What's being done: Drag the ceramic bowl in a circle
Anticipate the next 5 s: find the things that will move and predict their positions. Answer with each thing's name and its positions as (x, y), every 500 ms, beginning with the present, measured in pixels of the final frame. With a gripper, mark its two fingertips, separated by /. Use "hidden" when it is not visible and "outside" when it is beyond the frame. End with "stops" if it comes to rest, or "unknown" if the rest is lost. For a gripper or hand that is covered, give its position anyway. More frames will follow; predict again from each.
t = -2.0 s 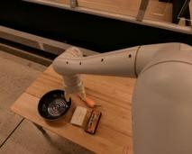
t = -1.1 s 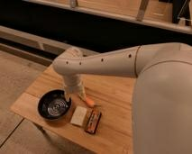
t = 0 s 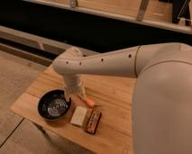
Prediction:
black ceramic bowl: (55, 105) (55, 105) (55, 105) (55, 105) (54, 105) (51, 106) (47, 106) (48, 100) (49, 94) (55, 89) (57, 94)
robot's right gripper: (67, 101)/(86, 99) (63, 102)/(82, 99) (61, 105)/(80, 102) (59, 107)/(77, 104) (60, 107)/(76, 105) (66, 105)/(69, 105) (64, 104)/(65, 104) (61, 101)/(63, 101) (62, 93)/(63, 93) (71, 87)/(72, 87) (72, 93)/(73, 93)

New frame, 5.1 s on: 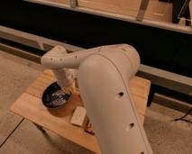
black ceramic bowl: (56, 95) (54, 102) (45, 106) (39, 100) (45, 92) (54, 89) (61, 89) (57, 95) (50, 104) (42, 105) hidden
robot's right gripper: (72, 95)/(73, 95) (71, 101)/(72, 101) (62, 105)/(63, 104) (57, 98)/(58, 98) (62, 91)/(63, 90) (70, 86)/(71, 85) (75, 88)/(76, 88) (73, 97)/(74, 96) (68, 104)/(69, 104) (60, 102)/(61, 102) (59, 93)/(60, 92)

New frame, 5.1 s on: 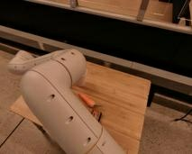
black ceramic bowl: hidden (48, 88) (58, 85) (62, 90) (57, 97) (50, 102) (46, 98) (52, 92) (58, 87) (59, 88) (55, 95)
robot's right gripper: (60, 91)/(61, 90) (64, 86)/(65, 85) (74, 84)/(75, 84) (77, 90)/(78, 90) (73, 100)/(74, 100) (66, 101)/(67, 100) (58, 96)/(59, 95) (61, 88)/(62, 88) (70, 81)/(71, 81) (75, 84)/(76, 84) (74, 93)/(75, 93)

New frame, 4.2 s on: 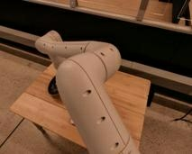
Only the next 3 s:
black ceramic bowl: (61, 84) (57, 91) (54, 97) (51, 104) stops
robot's right gripper: (73, 81)/(74, 81) (75, 88)/(76, 88) (73, 97)/(74, 96) (68, 103)/(69, 103) (68, 103)/(69, 103) (65, 104)/(73, 103) (59, 105)/(78, 101)

